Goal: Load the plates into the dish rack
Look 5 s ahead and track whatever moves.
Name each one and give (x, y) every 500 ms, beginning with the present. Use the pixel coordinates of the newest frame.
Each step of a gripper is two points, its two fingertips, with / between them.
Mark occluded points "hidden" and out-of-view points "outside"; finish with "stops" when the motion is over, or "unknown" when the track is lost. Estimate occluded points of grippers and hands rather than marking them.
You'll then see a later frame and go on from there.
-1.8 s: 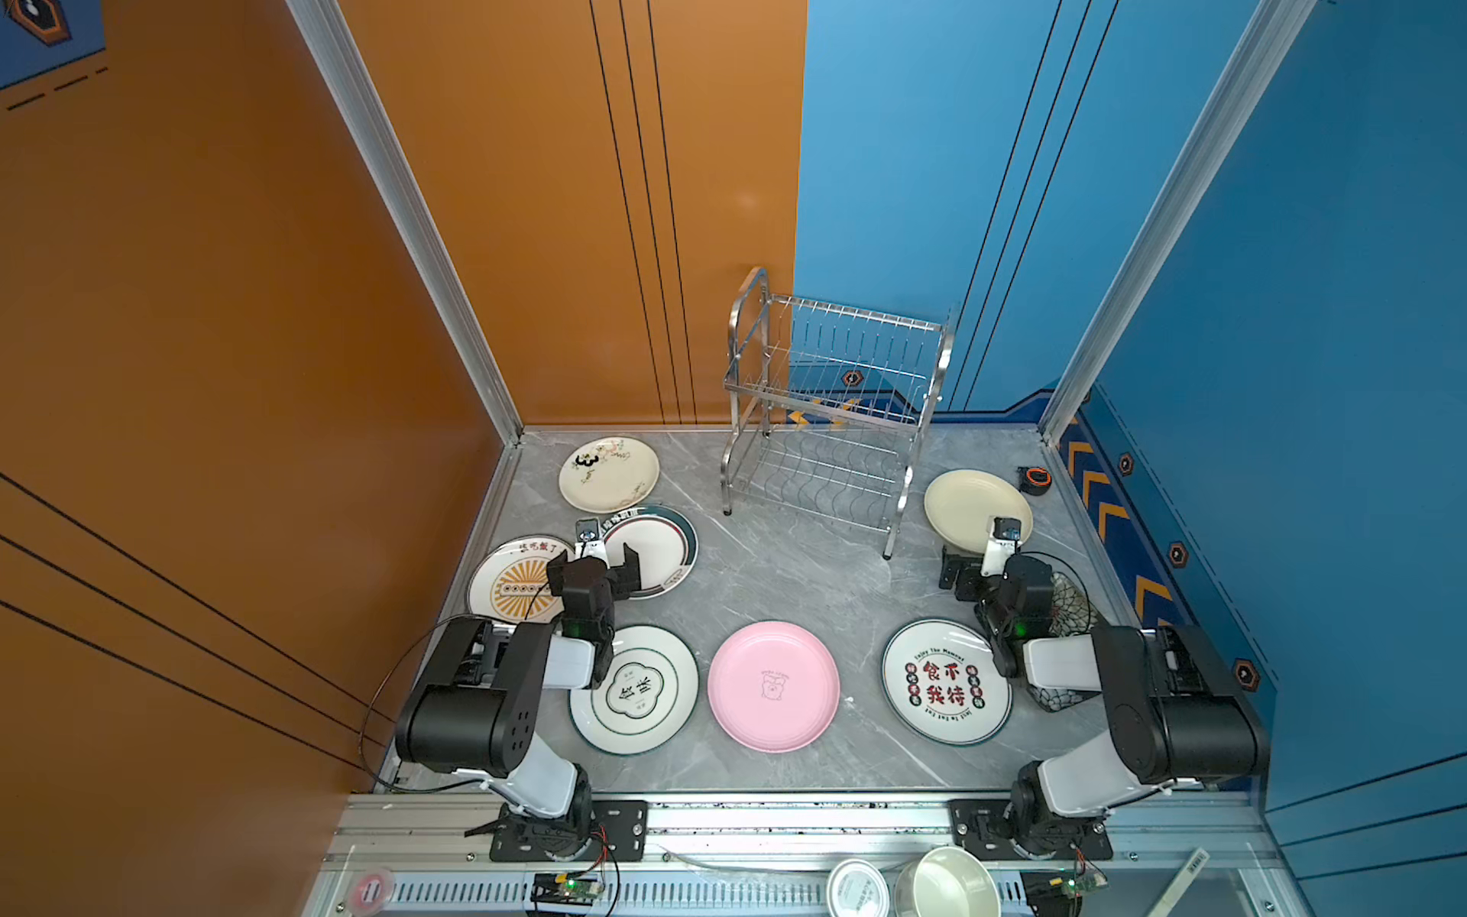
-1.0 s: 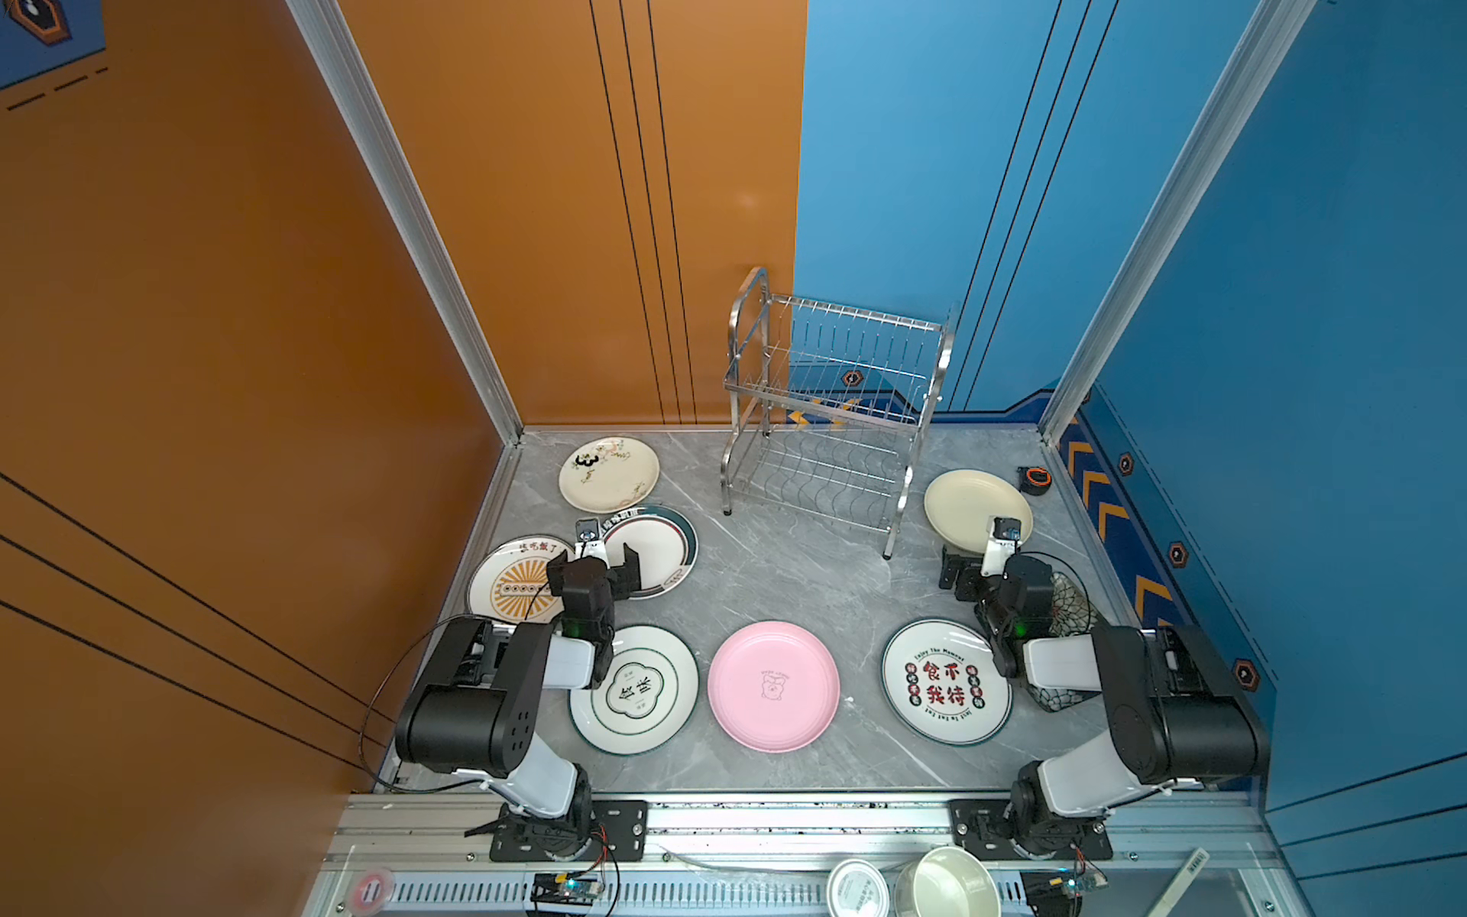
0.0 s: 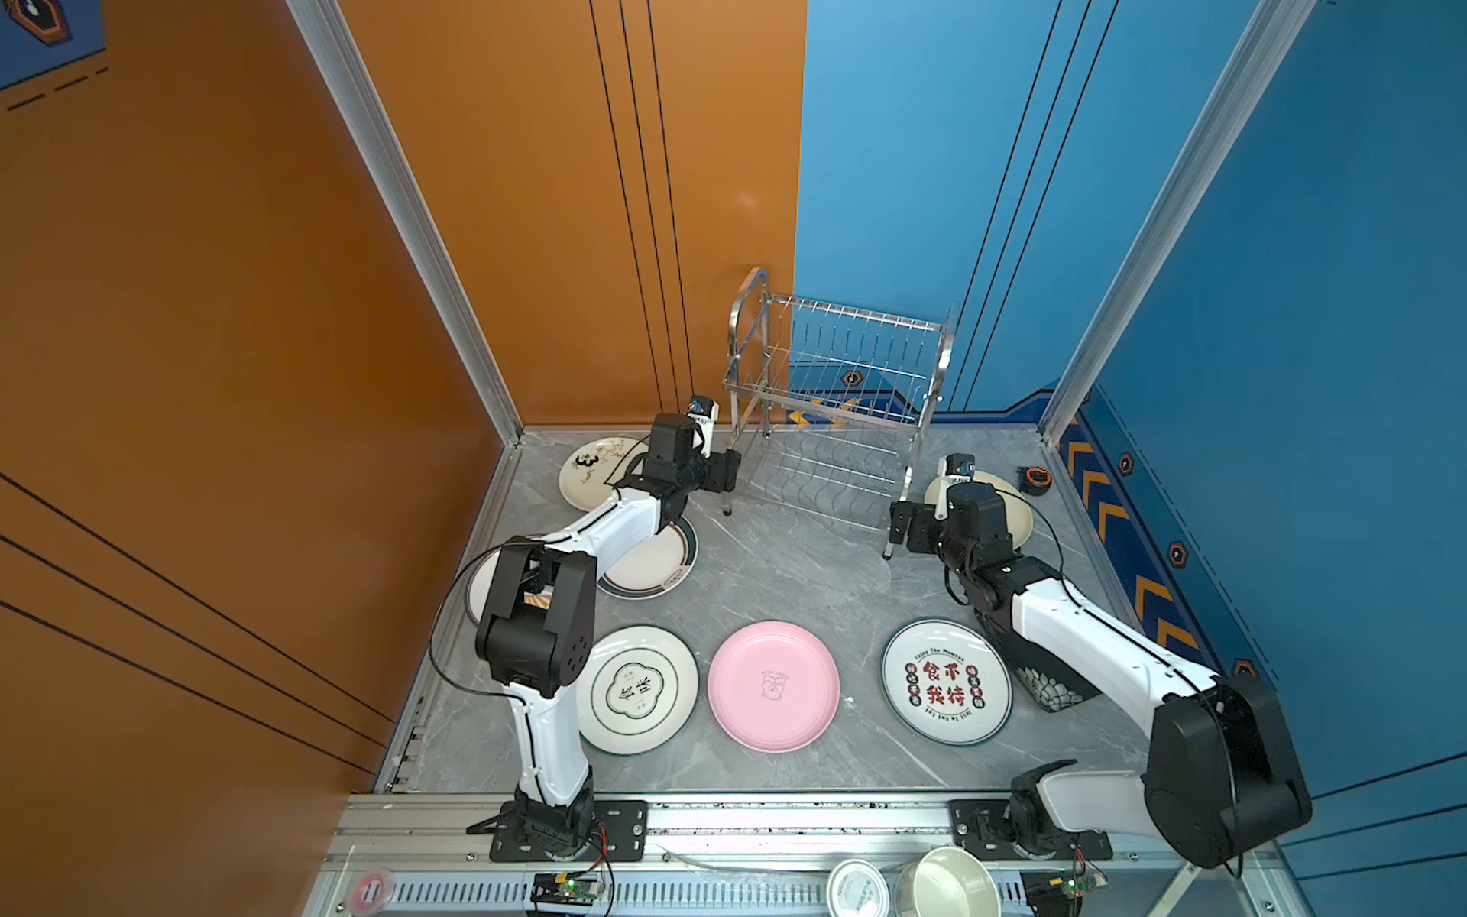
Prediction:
chrome wire dish rack: (834, 413) (834, 413) (836, 411) (835, 412) (829, 423) (823, 434) stops
robot's left gripper: (700, 448)/(739, 456) (713, 444)/(741, 449) (726, 447)/(737, 449) (730, 451)/(737, 452) (720, 476)/(726, 477) (719, 501)/(727, 501) (721, 515)/(729, 515) (719, 516)/(729, 516) (714, 530)/(747, 535) (694, 555)/(739, 559) (693, 646)/(732, 642)
robot's right gripper: (894, 506)/(950, 511) (886, 498)/(928, 503) (895, 496)/(915, 499) (899, 495)/(907, 496) (896, 502)/(903, 503) (901, 508)/(908, 508) (902, 505)/(908, 505) (900, 503)/(907, 503) (888, 505)/(916, 503) (899, 526)/(943, 526) (899, 577)/(944, 577)

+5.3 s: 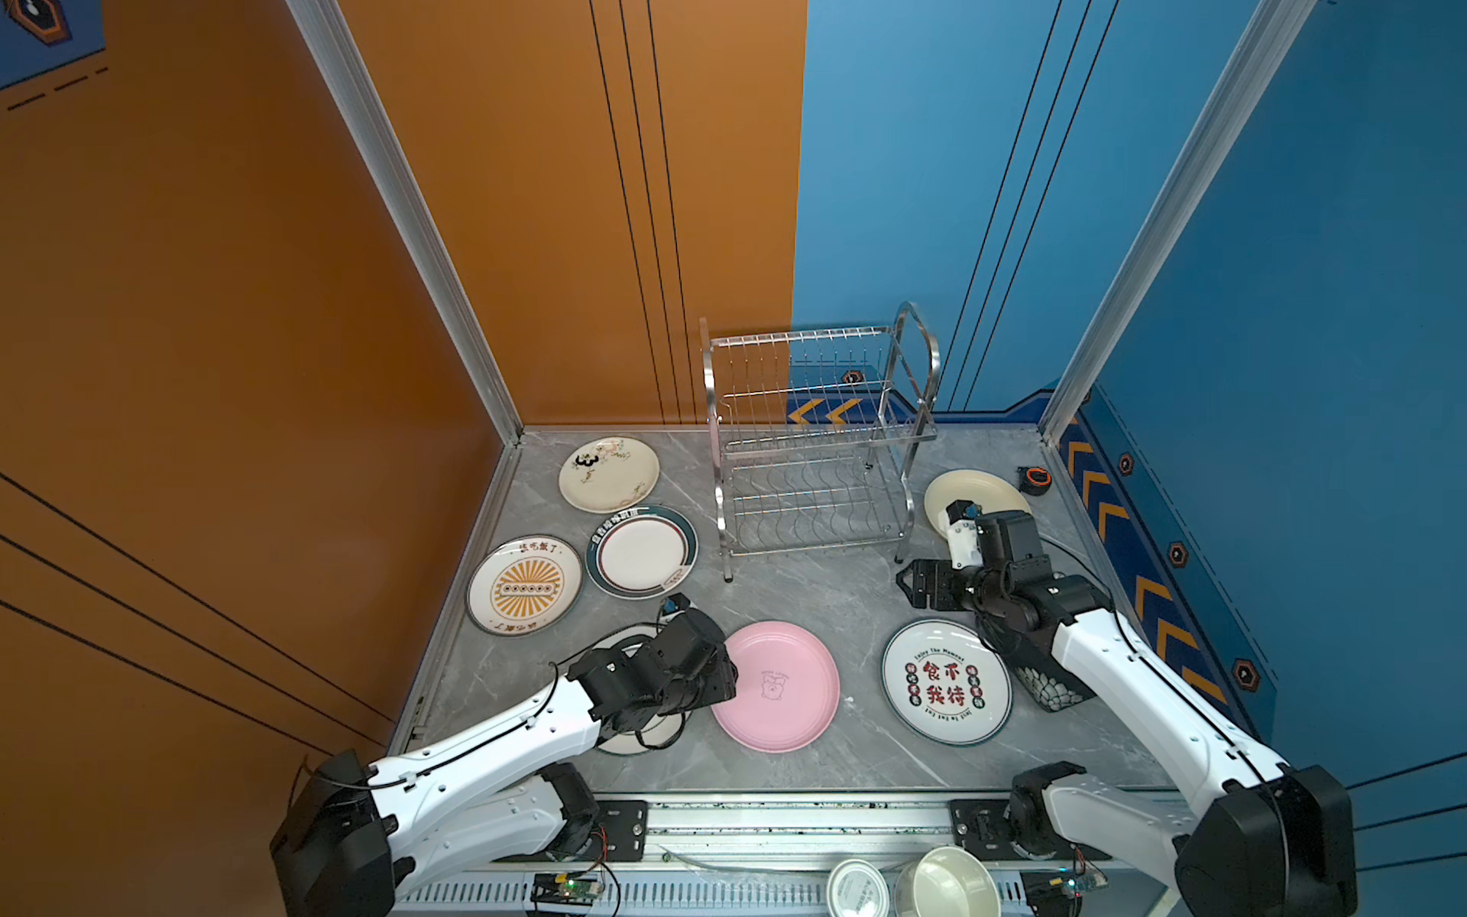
pink plate: (773, 685) (773, 685) (773, 685) (781, 661) (790, 636) (802, 618) (818, 608) (852, 582) (901, 507) (904, 400) (889, 325)
robot's left gripper: (703, 682)/(737, 673) (707, 707)/(734, 698) (714, 712)/(732, 706) (732, 701)/(735, 699) (727, 663)/(730, 662) (745, 619)/(748, 618) (756, 609)/(759, 608) (730, 600)/(769, 589) (705, 597)/(754, 580) (695, 602)/(746, 587) (701, 605)/(748, 591)
robot's right gripper: (899, 579)/(943, 580) (900, 582)/(944, 584) (905, 582)/(949, 584) (907, 584)/(951, 585) (882, 597)/(918, 598) (851, 586)/(869, 591) (847, 589)/(852, 591) (874, 581)/(878, 582) (947, 499)/(955, 499) (959, 365)/(970, 365) (933, 321)/(943, 320)

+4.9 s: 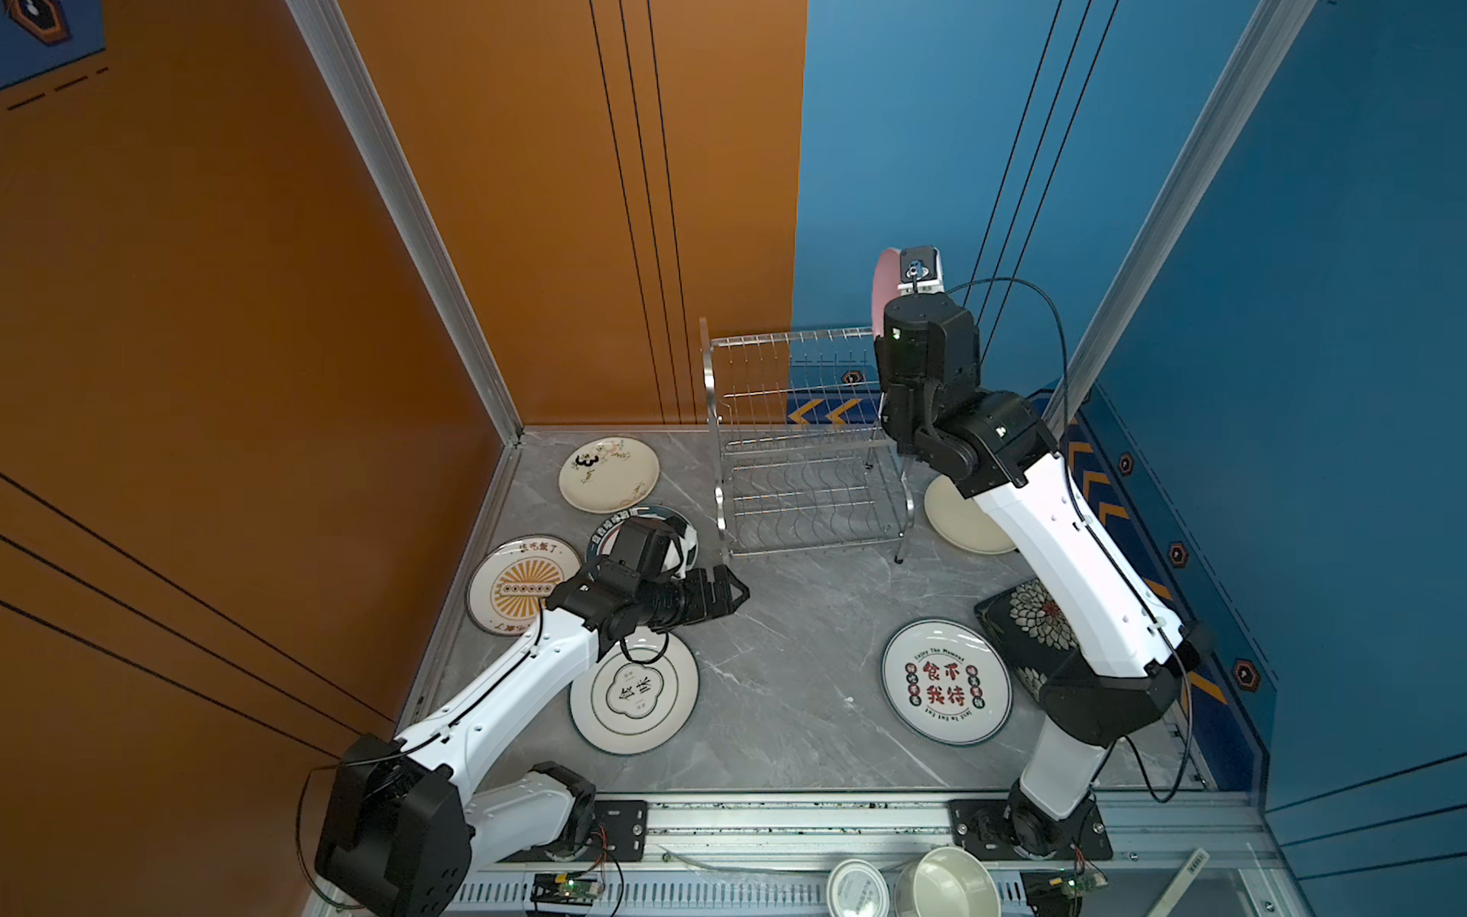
pink plate: (889, 323) (889, 330) (883, 346) (888, 356) stops
white plate with black flower outline: (633, 688) (633, 688) (633, 688) (633, 688) (633, 688) (633, 688) (633, 688) (637, 688) (651, 686) (697, 680) (725, 676)
robot's left gripper: (699, 607)/(747, 593) (700, 604)/(747, 589) (697, 603)/(743, 588) (695, 606)/(741, 591) (686, 604)/(733, 588) (620, 626)/(671, 599) (573, 669)/(627, 633) (556, 692)/(604, 648) (584, 690)/(632, 650) (641, 687)/(690, 656) (660, 692)/(705, 663)
robot's right gripper: (933, 321)/(943, 320) (929, 325)/(938, 323) (914, 337)/(922, 336) (913, 346)/(925, 345) (896, 350)/(943, 346) (887, 379)/(955, 376) (890, 472)/(966, 471) (903, 498)/(978, 500) (916, 507)/(990, 511) (914, 514)/(987, 520) (886, 528)/(956, 531)

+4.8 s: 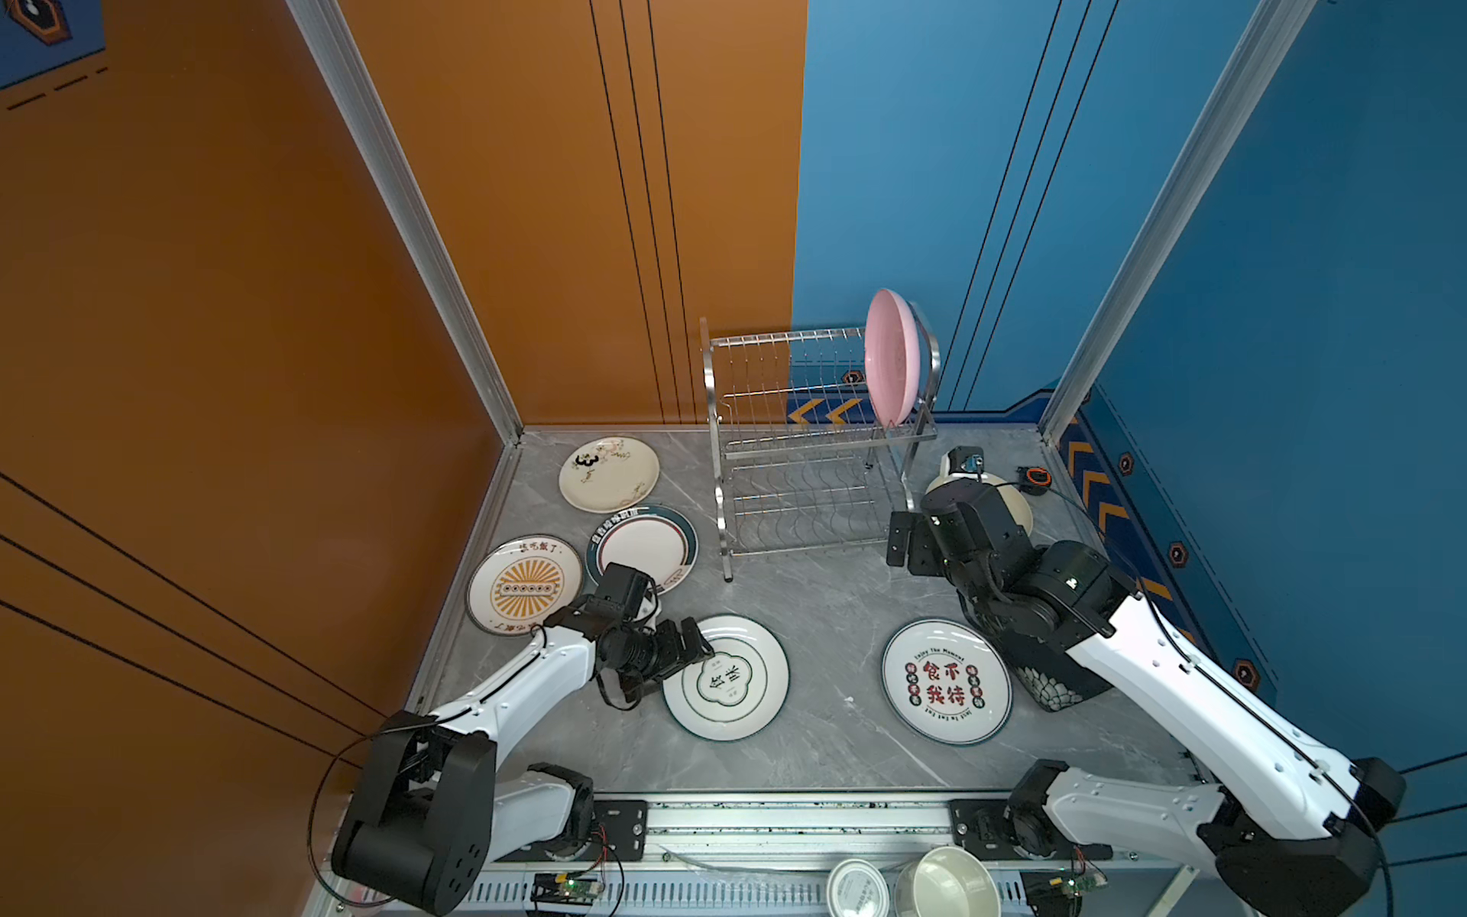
white plate with black flower outline: (724, 676) (727, 676) (735, 672) (746, 664) (753, 652) (769, 626) (785, 613) (786, 610) (793, 610) (844, 564) (854, 456)
robot's left gripper: (666, 683)/(713, 654) (666, 689)/(696, 669) (678, 685)/(693, 674) (694, 675)/(697, 672) (698, 669)/(701, 667) (717, 632)/(719, 630) (730, 616)/(732, 615) (731, 616)/(733, 614) (722, 611)/(741, 595) (699, 613)/(732, 592) (684, 613)/(724, 592)
robot's right gripper: (893, 523)/(964, 526) (885, 536)/(951, 541) (886, 560)/(945, 569) (878, 574)/(933, 583) (860, 589)/(909, 600) (830, 605)/(872, 615) (810, 597)/(830, 606) (813, 597)/(816, 598) (821, 596)/(824, 597) (877, 550)/(880, 550) (920, 443)/(925, 443)

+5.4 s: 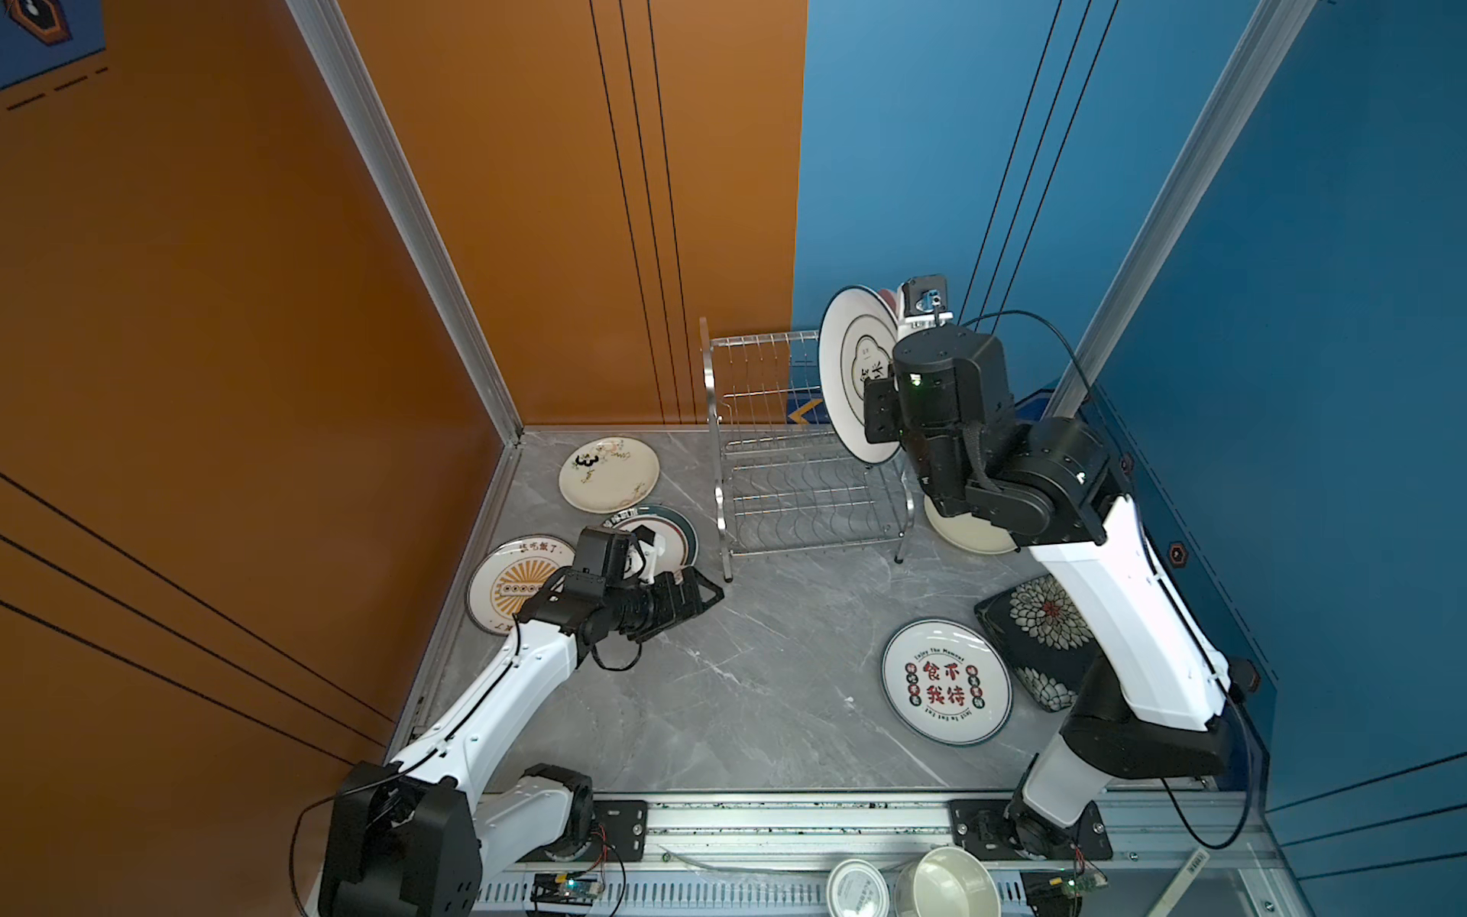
white plate with black flower outline: (862, 376) (848, 347) (860, 348) (857, 350) (855, 351) (855, 356) (859, 359) (865, 360) (874, 358) stops
robot's right gripper: (896, 364)/(902, 363) (874, 327)/(879, 326) (889, 326)/(893, 325) (884, 329)/(888, 329) (884, 331)/(889, 331) (879, 343)/(890, 342) (877, 346)/(901, 344) (885, 346)/(900, 344) (896, 342)/(907, 341) (887, 342)/(907, 340) (891, 343)/(929, 342)

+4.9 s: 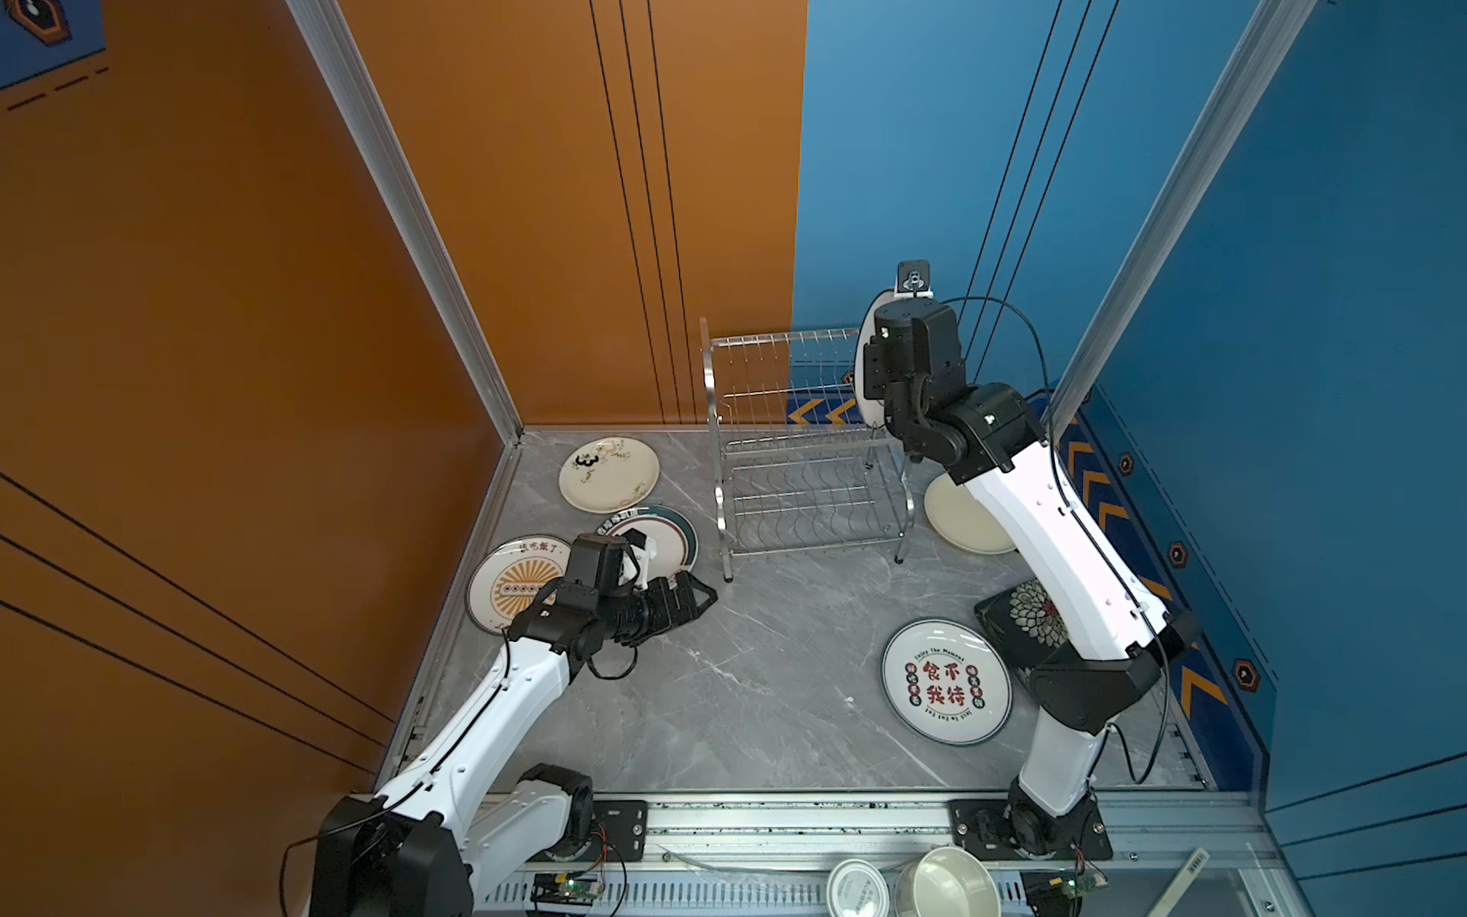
white plate with red characters: (947, 681) (947, 681) (947, 681) (947, 681) (947, 681) (947, 681) (926, 674) (898, 663) (881, 658) (870, 657) (857, 656)
robot's right gripper: (889, 341)/(923, 339) (912, 424)/(959, 425) (961, 561)/(1012, 577) (975, 635)/(1032, 670) (977, 661)/(1030, 707) (968, 654)/(1018, 698) (946, 648)/(995, 689) (894, 647)/(943, 675) (905, 639)/(942, 666) (902, 646)/(924, 660) (898, 657)/(901, 659)

